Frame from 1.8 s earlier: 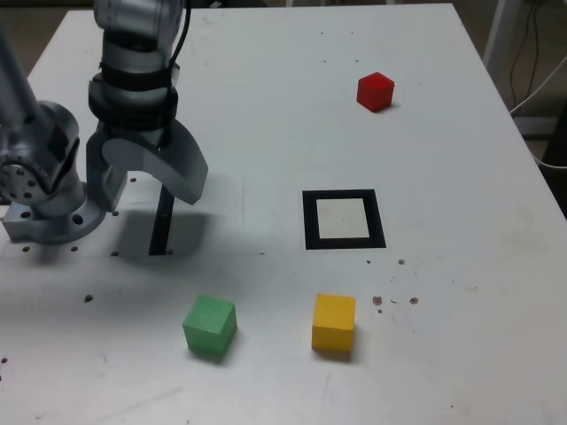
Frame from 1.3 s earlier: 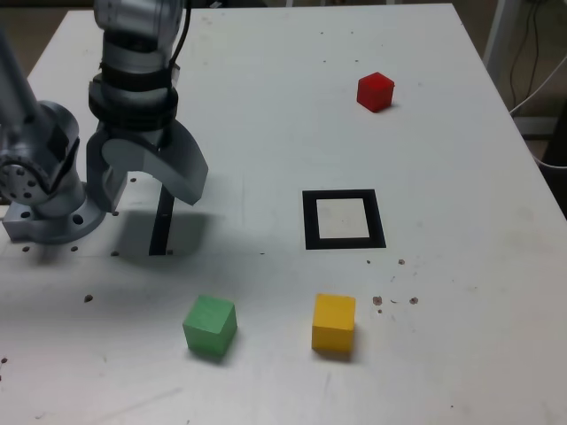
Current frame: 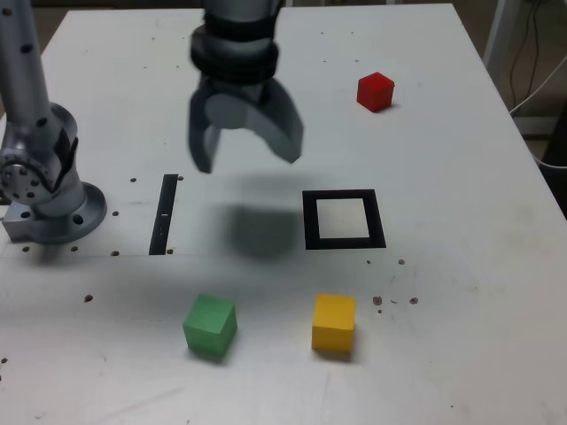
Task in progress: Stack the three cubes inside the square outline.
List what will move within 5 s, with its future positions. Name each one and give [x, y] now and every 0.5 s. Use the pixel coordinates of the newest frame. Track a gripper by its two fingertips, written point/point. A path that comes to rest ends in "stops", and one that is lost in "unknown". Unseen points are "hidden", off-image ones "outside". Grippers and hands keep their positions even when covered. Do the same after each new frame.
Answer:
gripper: [294, 178]/[216, 161] [338, 138]/[263, 123] [376, 105]/[307, 93] [398, 85]/[332, 73] [418, 81]/[355, 69] [416, 76]/[355, 64] [417, 69]/[363, 46] [406, 84]/[355, 58] [399, 113]/[353, 84] [379, 109]/[353, 92] [377, 110]/[354, 95]

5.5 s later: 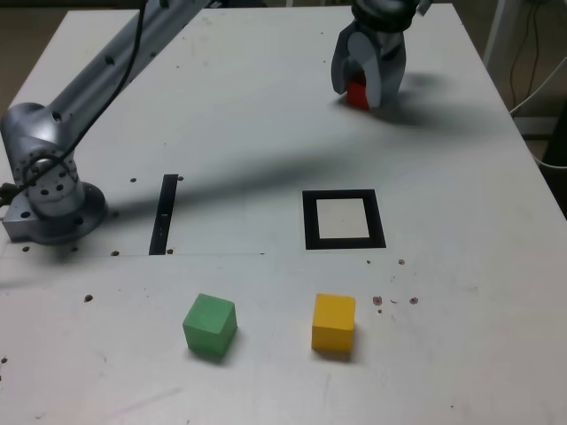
red cube: [363, 91] [354, 83] [334, 87] [330, 116] [330, 148] [332, 173] [334, 194] [337, 209] [340, 212] stops
gripper: [378, 110]/[354, 95] [374, 96]/[347, 81] [357, 107]/[325, 94] [348, 138]/[312, 127] [354, 170]/[314, 161] [354, 202]/[315, 194] [357, 220]/[318, 212] [362, 228]/[322, 220] [394, 229]/[319, 214] [387, 210]/[309, 197] [366, 215]/[282, 197]

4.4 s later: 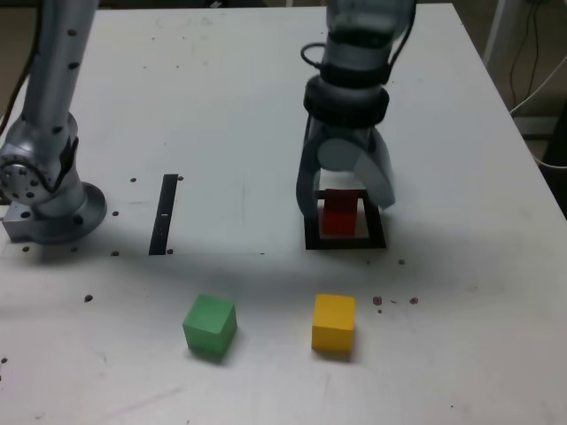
yellow cube: [333, 323] [333, 323] [333, 323] [333, 323] [333, 323] [333, 323] [332, 323] [327, 323] [325, 284] [322, 246] [324, 195]
gripper: [392, 219]/[315, 205] [370, 210]/[287, 194] [368, 245]/[277, 225] [376, 295]/[280, 270] [379, 322]/[284, 295] [377, 353]/[289, 324] [345, 355]/[291, 337] [331, 347]/[296, 334] [333, 347]/[298, 334] [336, 290]/[300, 279] [341, 206]/[306, 199]

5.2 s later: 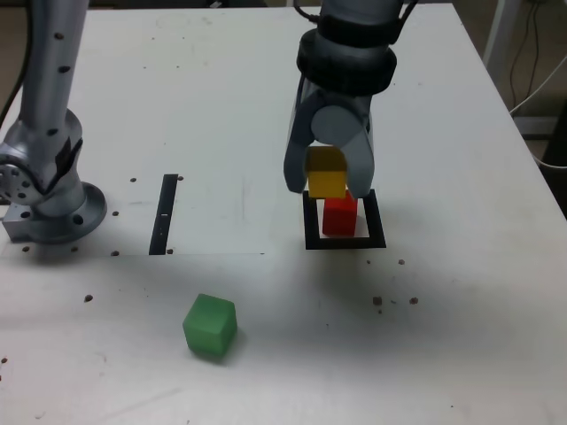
yellow cube: [326, 172] [333, 173] [340, 181] [344, 185] stops
gripper: [343, 194]/[309, 186] [348, 195]/[315, 187] [354, 203]/[322, 195] [365, 211]/[323, 199] [389, 218]/[317, 197] [391, 209]/[314, 187] [357, 191]/[275, 169] [292, 225]/[206, 198] [264, 284]/[176, 249] [255, 327]/[169, 287] [256, 360]/[174, 320]

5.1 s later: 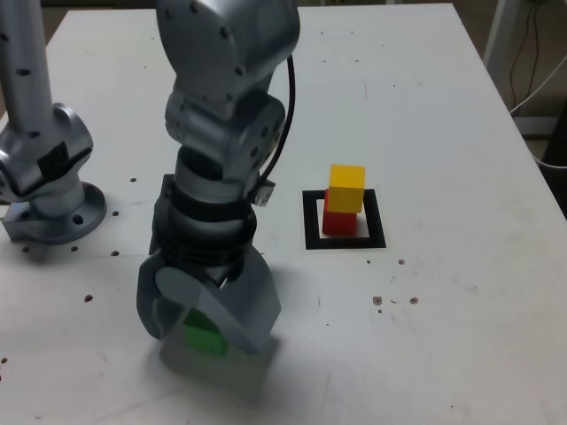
green cube: [210, 325] [210, 325] [208, 324] [203, 321] [199, 301] [215, 233] [255, 169] [303, 146] [335, 145] [348, 152] [346, 158]
gripper: [254, 362]/[175, 323] [231, 359]/[180, 335] [224, 344]/[192, 330] [222, 342]/[192, 329] [214, 325]/[184, 312] [230, 253]/[198, 243] [272, 189]/[238, 181] [321, 168]/[289, 161] [354, 167]/[323, 161] [358, 175]/[329, 169] [386, 185]/[324, 170]

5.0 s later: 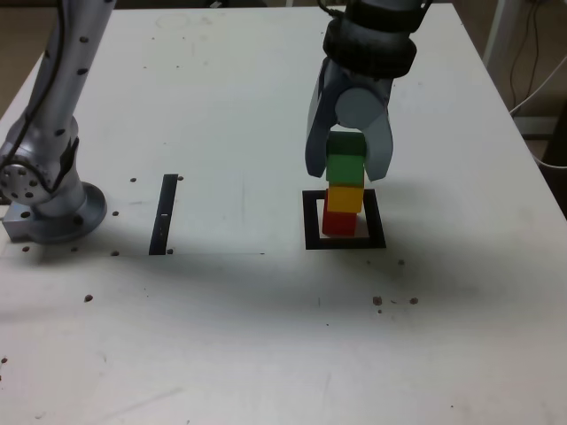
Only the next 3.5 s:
gripper: [386, 185]/[324, 170] [388, 191]/[318, 172] [396, 154]/[312, 137] [386, 136]/[300, 121] [285, 137]/[202, 117] [210, 166]/[129, 147] [206, 210]/[128, 196] [208, 223]/[132, 210]

